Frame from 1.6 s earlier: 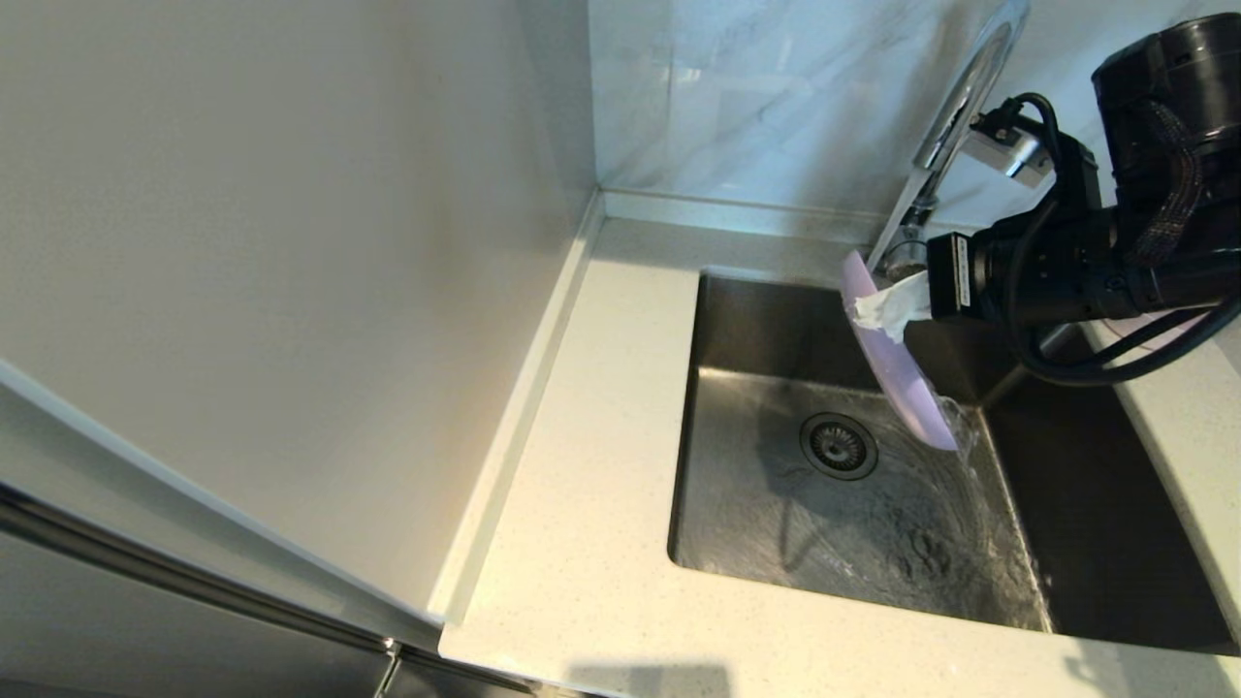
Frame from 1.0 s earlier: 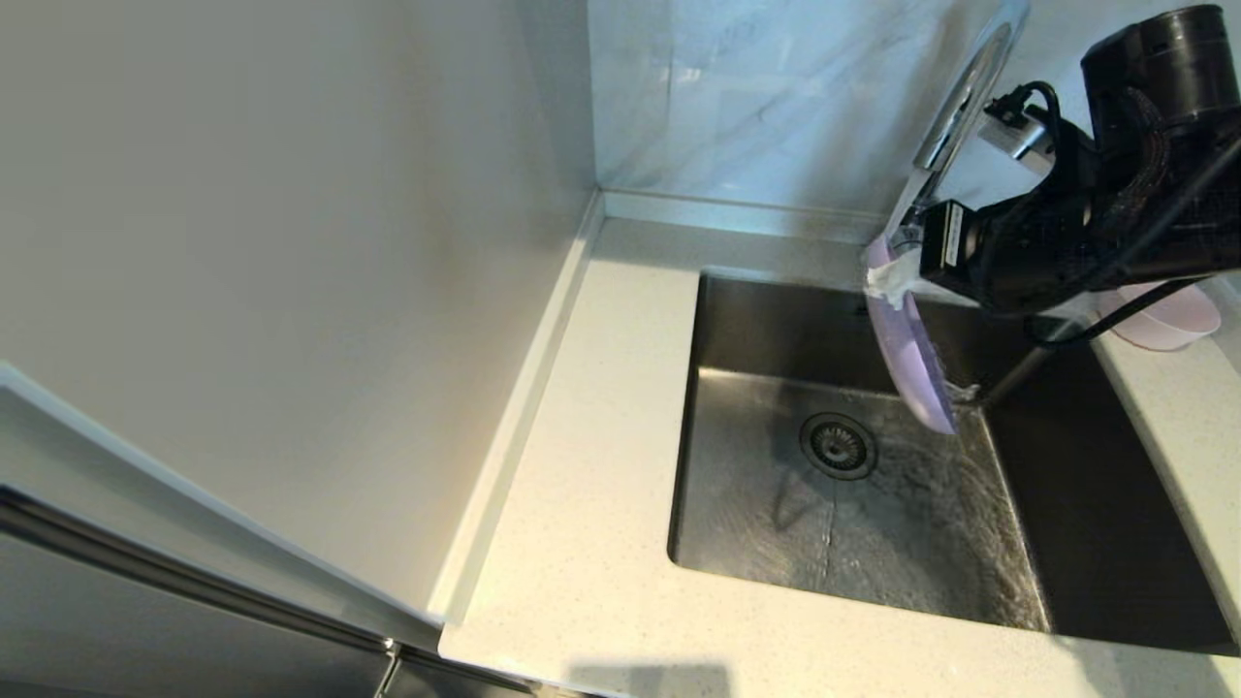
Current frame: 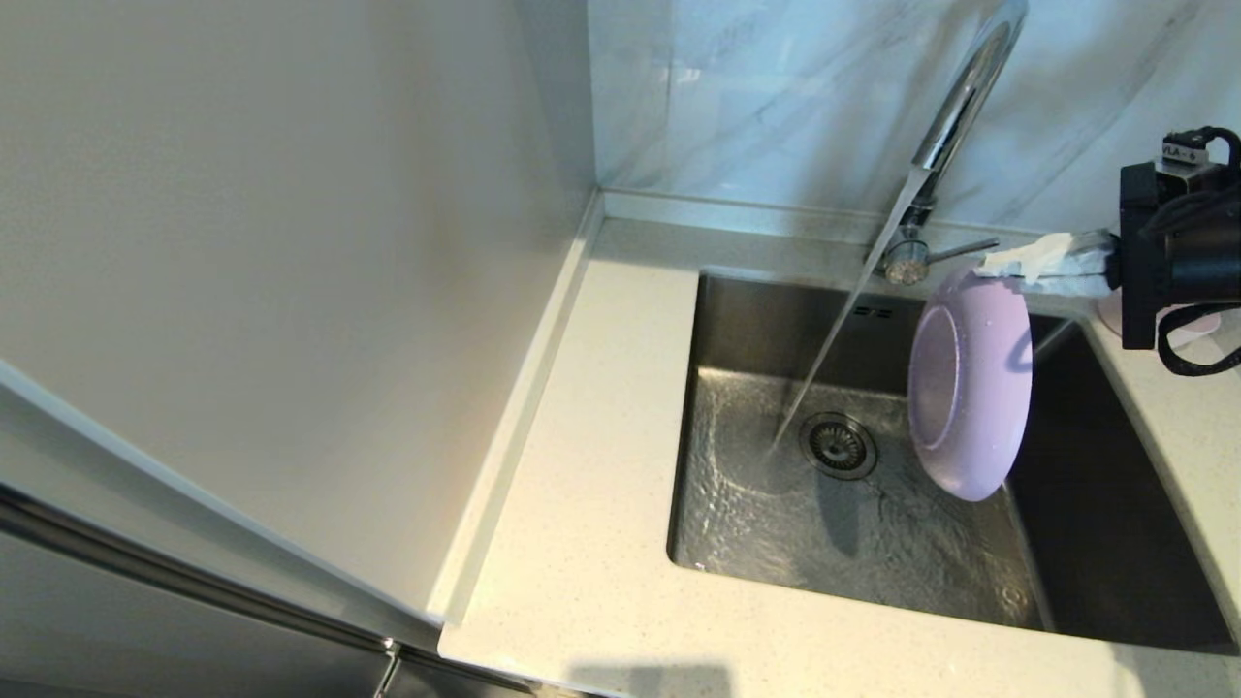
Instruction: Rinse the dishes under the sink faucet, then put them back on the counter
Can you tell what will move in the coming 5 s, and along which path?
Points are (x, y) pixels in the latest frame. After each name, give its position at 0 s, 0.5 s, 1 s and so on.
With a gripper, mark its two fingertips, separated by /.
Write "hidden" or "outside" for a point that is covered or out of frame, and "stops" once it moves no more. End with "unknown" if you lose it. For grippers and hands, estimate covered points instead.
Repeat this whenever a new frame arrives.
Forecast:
purple plate: (969, 382) (938, 356) (907, 331) (883, 317) (879, 318) (884, 318) (955, 320) (1039, 307) (1119, 212) (1142, 211) (1121, 331)
robot's right gripper: (983, 275)/(984, 278) (972, 285)/(972, 288) (947, 218)/(947, 221) (927, 222)/(927, 225) (926, 234)/(926, 236) (929, 227)/(928, 229) (1001, 229)/(1000, 232) (1098, 203)/(1097, 206) (1121, 246)/(1122, 246) (1148, 213)/(1150, 212) (1125, 334)/(1126, 333)

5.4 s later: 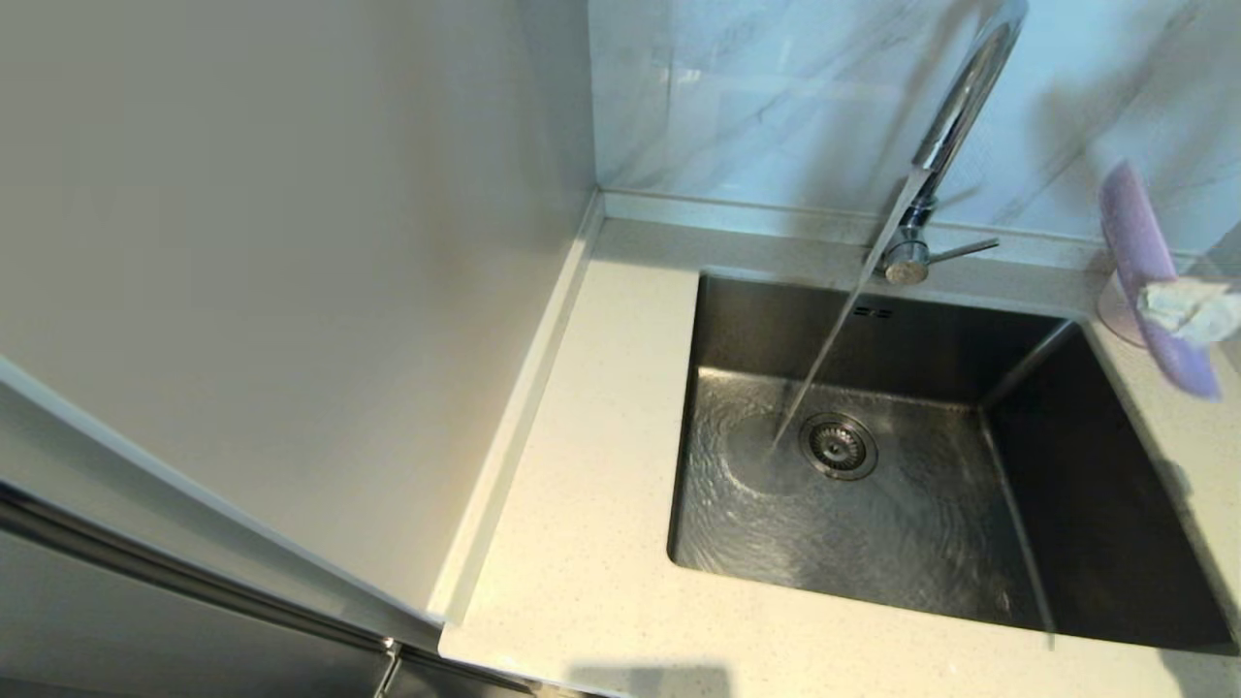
purple plate: (1156, 281) (1199, 218) (1189, 337) (1201, 376) (1210, 395) (1210, 407) (1216, 410) (1202, 419) stops
robot's right gripper: (1155, 293)/(1157, 292) (1202, 185)/(1203, 185) (1194, 250)/(1195, 251) (1184, 349)/(1186, 350) (1196, 410)/(1198, 409) (1183, 437)/(1185, 436) (1181, 430)/(1183, 429) (1168, 447)/(1213, 428) (1167, 442)/outside outside outside

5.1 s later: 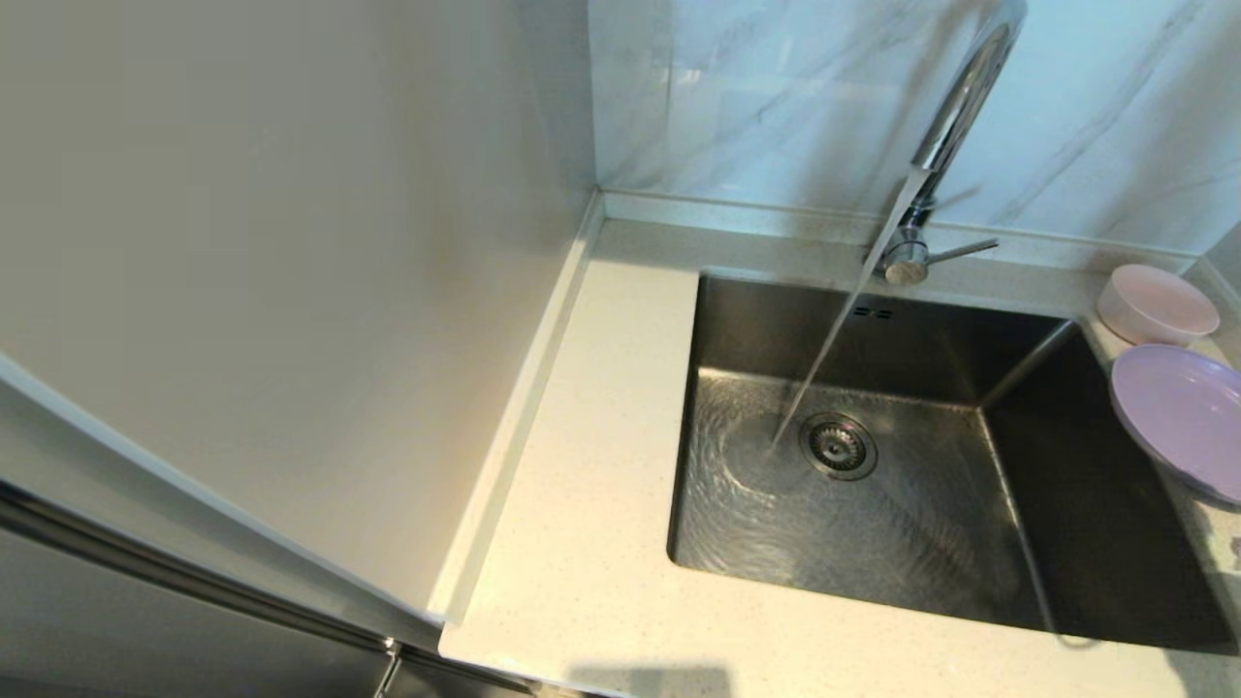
white bowl: hidden hidden hidden hidden hidden hidden (1231, 446) (1100, 376) (933, 359) (860, 338) (840, 293)
robot's right gripper: outside outside (1234, 575)/outside outside outside outside outside (1123, 359)/(1124, 358) (954, 363)/(955, 361) (869, 327)/(869, 326) (839, 278)/(841, 278)

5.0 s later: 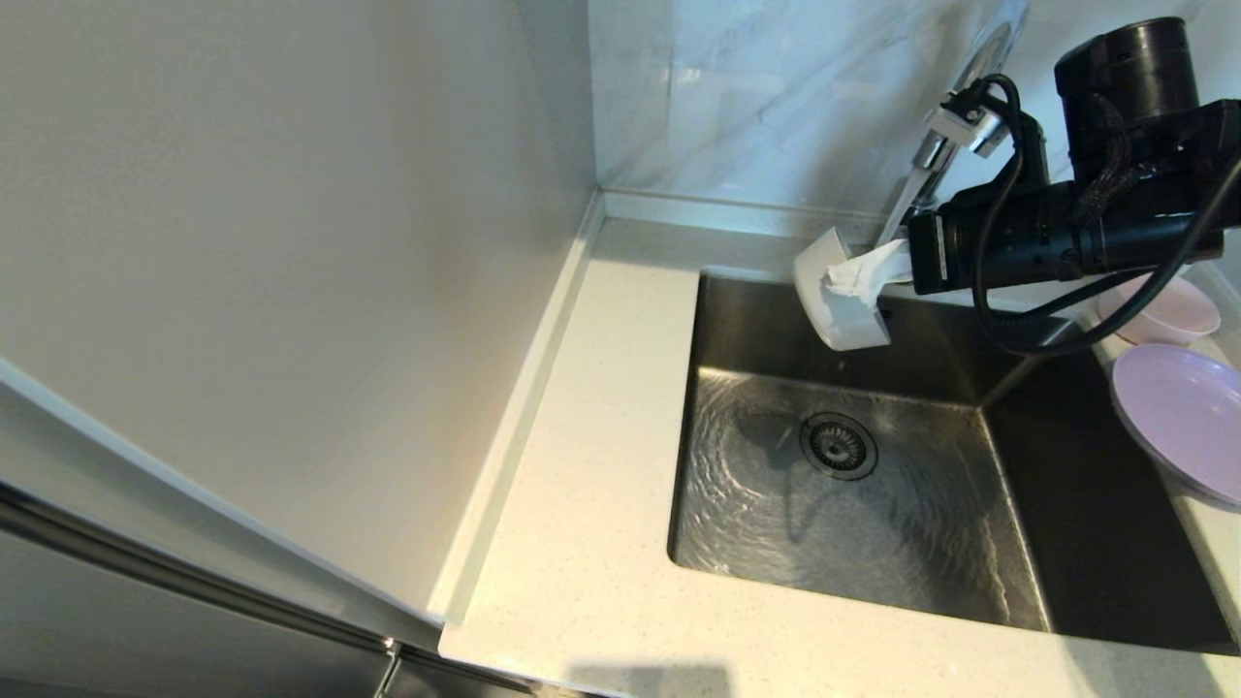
white bowl: (840, 293) (880, 285) (920, 278) (952, 281) (949, 331) (929, 301) (916, 287) (903, 284) (894, 288) (941, 315) (1024, 355)
robot's right gripper: (839, 278)/(841, 278) (888, 272)/(889, 273) (952, 266)/(953, 267) (975, 220)/(976, 222) (977, 277)/(978, 280) (967, 235)/(967, 238) (958, 231)/(958, 233) (941, 225)/(940, 227) (932, 230)/(932, 233) (969, 267)/(968, 269) (1046, 311)/(1047, 313)

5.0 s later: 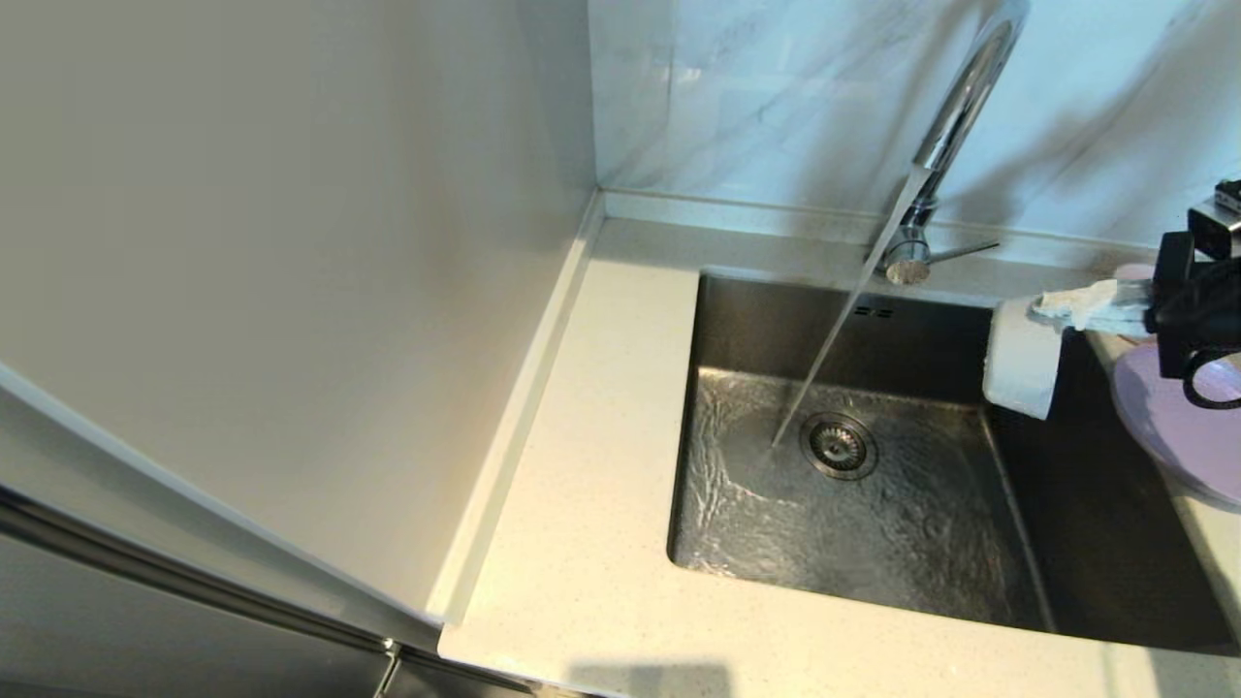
white bowl: (1024, 355) (1097, 294) (1202, 157) (1129, 357) (1145, 241) (1089, 211) (1143, 211) (1228, 301) (1237, 655) hidden hidden
robot's right gripper: (1046, 311)/(1047, 313) (1108, 280)/(1109, 280) (1203, 168)/(1205, 167) (1116, 395)/(1118, 394) (1217, 119)/(1217, 122) (1141, 131)/(1140, 135) (1213, 115)/(1212, 118) outside outside outside outside

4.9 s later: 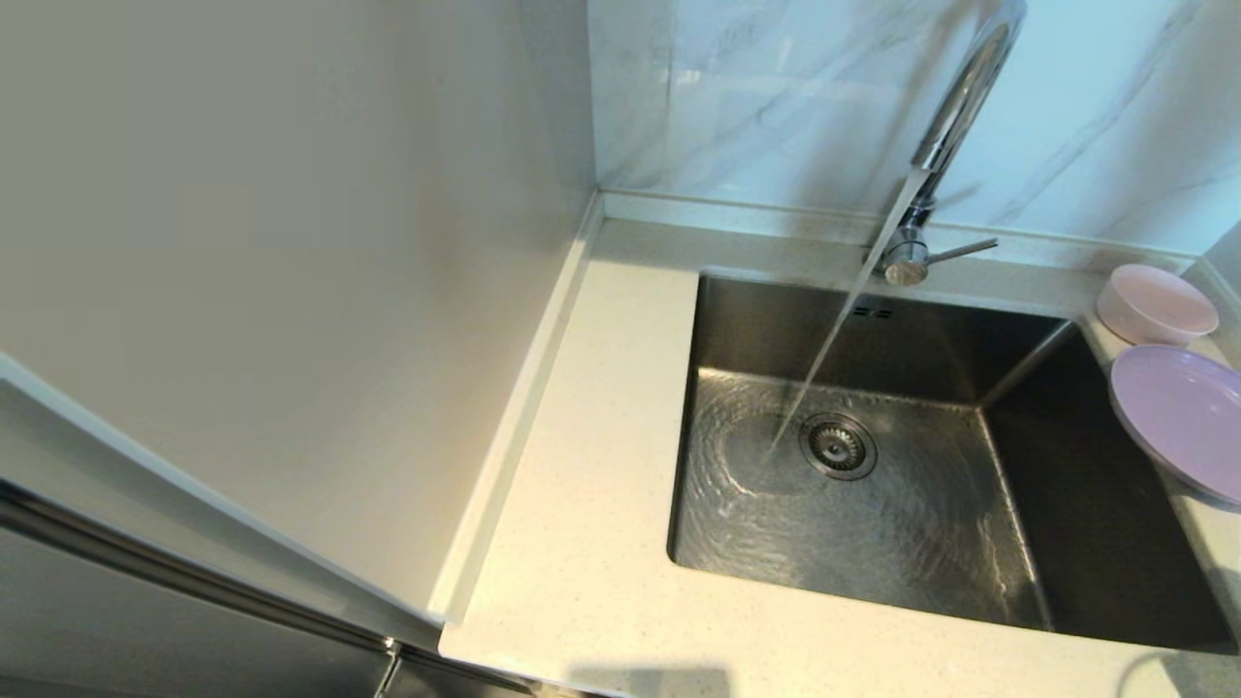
robot's right gripper: outside outside outside outside outside outside (1228, 512)/outside (1187, 422)/outside (1134, 368)/(1136, 368) (1083, 324)/(1086, 323) (1029, 301)/(1031, 301)

